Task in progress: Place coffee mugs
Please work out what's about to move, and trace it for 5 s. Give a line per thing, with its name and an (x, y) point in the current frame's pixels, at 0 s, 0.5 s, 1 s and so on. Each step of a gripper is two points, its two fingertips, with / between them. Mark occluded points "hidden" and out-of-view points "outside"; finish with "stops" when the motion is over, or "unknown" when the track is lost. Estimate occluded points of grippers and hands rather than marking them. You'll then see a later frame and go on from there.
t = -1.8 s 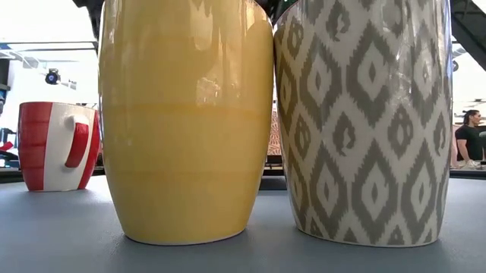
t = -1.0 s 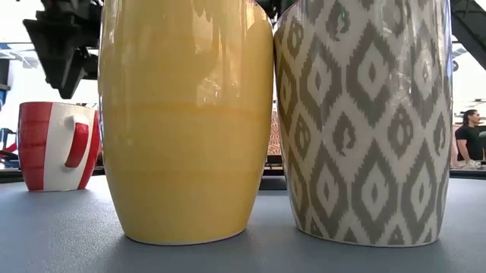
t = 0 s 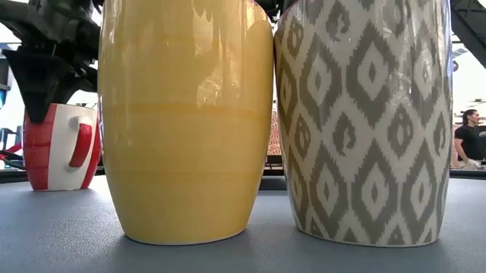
red and white striped mug: (62, 147) (68, 139) hidden hidden hidden hidden hidden hidden hidden hidden hidden
left gripper: (36, 123)/(47, 121) (53, 115)/(62, 112) outside outside outside outside outside outside outside outside outside

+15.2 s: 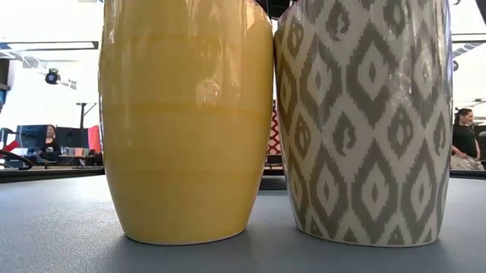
left gripper: outside outside outside outside outside outside outside outside (73, 87)/(81, 87) (137, 95)/(144, 95) outside

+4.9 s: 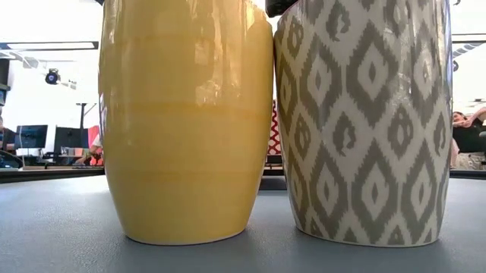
left gripper: outside outside outside outside (141, 111)/(152, 111) (144, 125)/(156, 125) outside outside outside (144, 123)/(156, 123) (147, 129)/(158, 129)

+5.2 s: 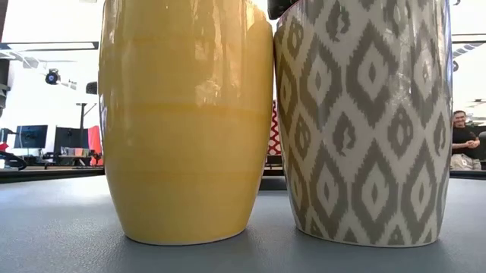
left gripper: (148, 133)/(159, 133) outside outside outside outside (116, 122)/(139, 122) (125, 129)/(148, 129) outside outside outside outside

